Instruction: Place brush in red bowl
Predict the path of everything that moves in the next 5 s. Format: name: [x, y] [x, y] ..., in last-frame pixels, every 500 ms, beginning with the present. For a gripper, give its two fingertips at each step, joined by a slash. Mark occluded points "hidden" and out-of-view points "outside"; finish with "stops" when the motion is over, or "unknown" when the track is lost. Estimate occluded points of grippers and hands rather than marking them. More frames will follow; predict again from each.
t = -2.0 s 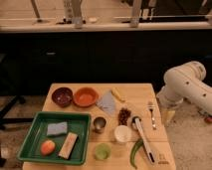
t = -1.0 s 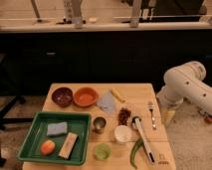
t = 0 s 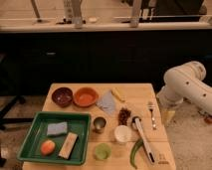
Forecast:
robot's right gripper: [163, 123]/[157, 99] [163, 123]/[157, 99] [163, 123]/[157, 99] [163, 123]/[157, 99] [161, 124]/[157, 100] [156, 126]/[157, 102] [153, 127]/[162, 105] [153, 127]/[163, 106] [151, 125]/[165, 107] [149, 128]/[164, 110] [148, 137]/[162, 118]

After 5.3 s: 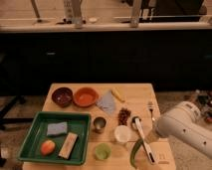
robot's right gripper: [146, 141]/[160, 122] [145, 146]/[159, 127] [145, 151]/[158, 131] [144, 155]/[155, 134] [143, 156]/[153, 135] [144, 156]/[154, 136] [143, 157]/[154, 138] [143, 157]/[153, 138] [142, 158]/[152, 139] [143, 156]/[151, 141] [146, 149]/[148, 145]

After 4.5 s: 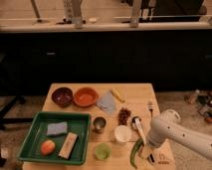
white dish brush: [143, 138] [141, 140] [140, 141] [140, 140] [142, 136] [142, 132] [141, 128] [139, 123] [133, 118] [126, 112] [117, 108]
green chili pepper: [135, 152] [132, 155] [131, 156] stops
robot's right gripper: [143, 156]/[151, 141] [146, 149]/[148, 145] [147, 149]/[147, 148] [147, 147]/[147, 146] [149, 144]/[150, 143] [148, 140]/[149, 139] [146, 135]/[147, 133] [144, 129]/[145, 128] [140, 123]/[141, 122] [131, 118]/[132, 117] [121, 114]/[121, 113]

